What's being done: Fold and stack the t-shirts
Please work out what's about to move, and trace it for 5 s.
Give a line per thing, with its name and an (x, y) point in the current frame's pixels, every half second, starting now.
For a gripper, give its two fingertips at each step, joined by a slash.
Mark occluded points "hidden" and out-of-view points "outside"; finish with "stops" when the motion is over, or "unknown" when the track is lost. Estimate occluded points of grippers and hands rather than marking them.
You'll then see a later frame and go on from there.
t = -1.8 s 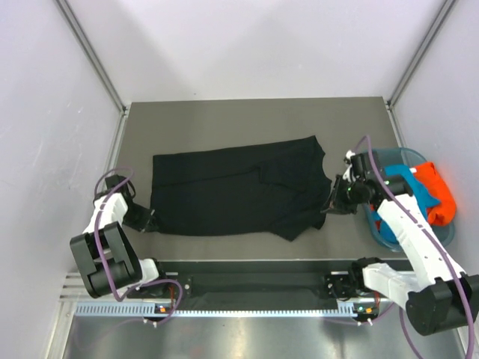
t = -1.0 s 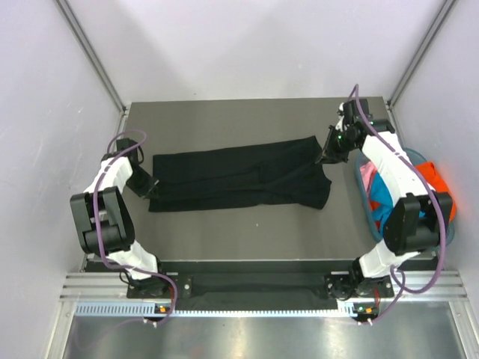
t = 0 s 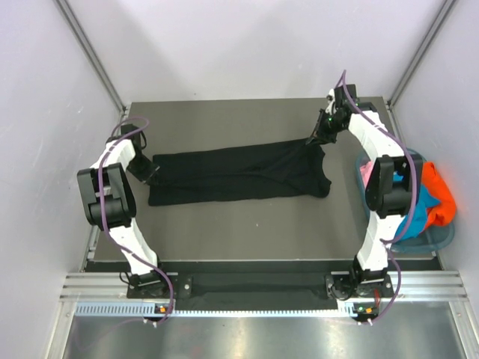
robot's left gripper: (155, 184)/(155, 184) (145, 182)/(155, 173) (158, 183)/(169, 175) (170, 195)/(179, 188) (167, 200)/(175, 194) (165, 201)/(174, 194) (159, 200)/(169, 192) (161, 184)/(170, 176) stops
robot's right gripper: (308, 143)/(308, 144) (304, 138)/(304, 138) (297, 127)/(303, 134) (314, 170)/(327, 174) (315, 180)/(325, 182) (326, 190)/(326, 190) (319, 177)/(333, 180) (283, 163)/(294, 167) (280, 169)/(289, 173) (280, 173)/(290, 178) (272, 164)/(280, 170)

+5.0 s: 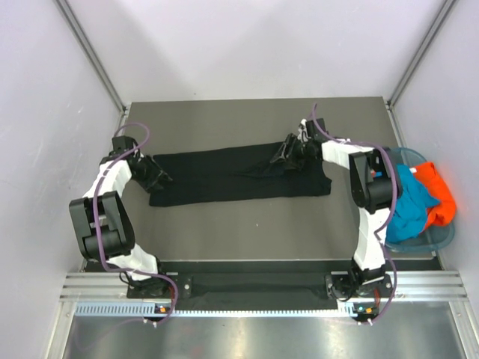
robot's left gripper: (163, 187)/(170, 179) (166, 186)/(174, 178) (178, 186)/(186, 178) (178, 186)/(186, 178) (178, 186)/(186, 178) (178, 187)/(186, 179) (179, 187)/(188, 180) (187, 192)/(195, 185) (187, 196)/(195, 188) (186, 196)/(195, 188) (196, 190)/(206, 183)
robot's right gripper: (271, 162)/(278, 168) (250, 122)/(257, 128) (259, 160)/(271, 163) (265, 157)/(268, 157) (255, 152)/(255, 152) (243, 152)/(249, 156) (285, 152)/(294, 156) (314, 181)/(325, 184) (326, 183)/(326, 183) (328, 188)/(331, 189) (291, 137)/(300, 136)

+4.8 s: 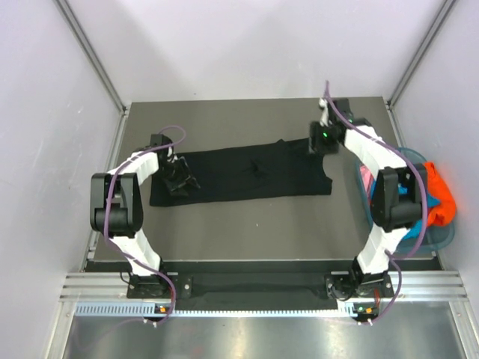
robot's left gripper: (189, 194)/(199, 186) (198, 188)/(208, 181) (198, 190)/(208, 183) stops
robot's right gripper: (308, 154)/(320, 154) (280, 136)/(287, 135) (278, 141)/(284, 140) (276, 138)/(278, 138) (274, 138)/(283, 137) (276, 139)/(281, 138) (278, 140)/(280, 139) (284, 138)/(284, 138) (289, 137)/(289, 137) (289, 135)/(289, 135) (290, 143)/(291, 143)

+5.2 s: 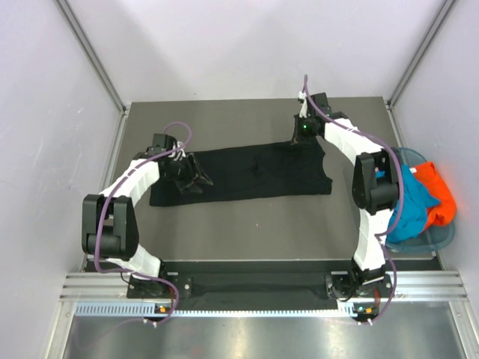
robot's left gripper: (203, 190)/(212, 183) (203, 191)/(212, 183) (203, 193)/(212, 185) (204, 192)/(214, 184) (238, 162)/(249, 155) (250, 168)/(259, 161) (259, 167)/(266, 160) (265, 165)/(265, 165) (252, 167)/(259, 164) (252, 159)/(258, 156) (268, 162)/(272, 160)
robot's right gripper: (292, 144)/(292, 144) (294, 170)/(294, 170) (297, 184)/(297, 184) (297, 186)/(301, 186) (301, 173)/(311, 175) (301, 172)/(307, 174) (304, 162)/(304, 163) (306, 161)/(306, 161) (307, 162)/(313, 164) (303, 171)/(310, 174) (310, 163)/(319, 164)

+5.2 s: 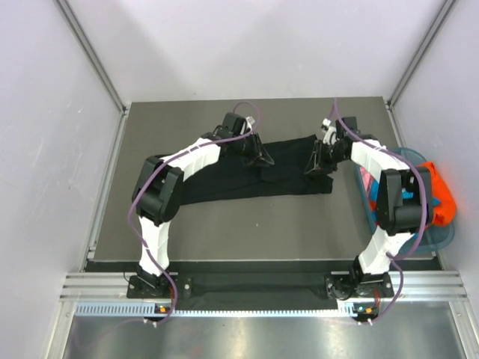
robot's left gripper: (270, 164)/(273, 163) (263, 173)/(271, 169) (257, 175)/(266, 171) (261, 170)/(268, 167) (261, 165)/(265, 163) (255, 164)/(261, 161) (271, 173)/(275, 170) (251, 168)/(264, 164) (171, 193)/(186, 189) (162, 217)/(173, 207) (166, 211)/(176, 201)
robot's right gripper: (305, 172)/(309, 173) (301, 183)/(309, 185) (301, 175)/(309, 177) (300, 171)/(302, 172) (301, 159)/(303, 160) (307, 156)/(315, 158) (294, 169)/(301, 171) (299, 164)/(310, 168) (307, 168)/(322, 178) (314, 184)/(327, 197) (319, 185)/(329, 195)

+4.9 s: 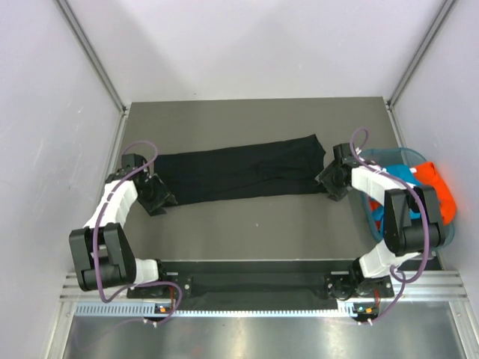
black t-shirt: (242, 171) (241, 169) (247, 157) (248, 157) (249, 156) (249, 156) (249, 156) (249, 156) (260, 164) (267, 185) (269, 189)
robot's left gripper: (166, 211)/(175, 202) (167, 202)/(176, 193) (182, 177)/(196, 169) (164, 176)/(177, 168) (167, 181)/(177, 174) (167, 184)/(175, 179) (167, 184)/(173, 181) (172, 184)/(172, 184) (197, 210)/(197, 210) (206, 238)/(206, 238) (216, 228)/(216, 228)
robot's right gripper: (318, 185)/(329, 196) (325, 167)/(325, 168) (317, 119)/(321, 120) (311, 128)/(328, 134) (243, 195)/(255, 200) (209, 212)/(218, 220) (204, 213)/(210, 221) (206, 220)/(206, 220) (236, 236)/(237, 236) (279, 261)/(279, 261) (281, 260)/(281, 260)

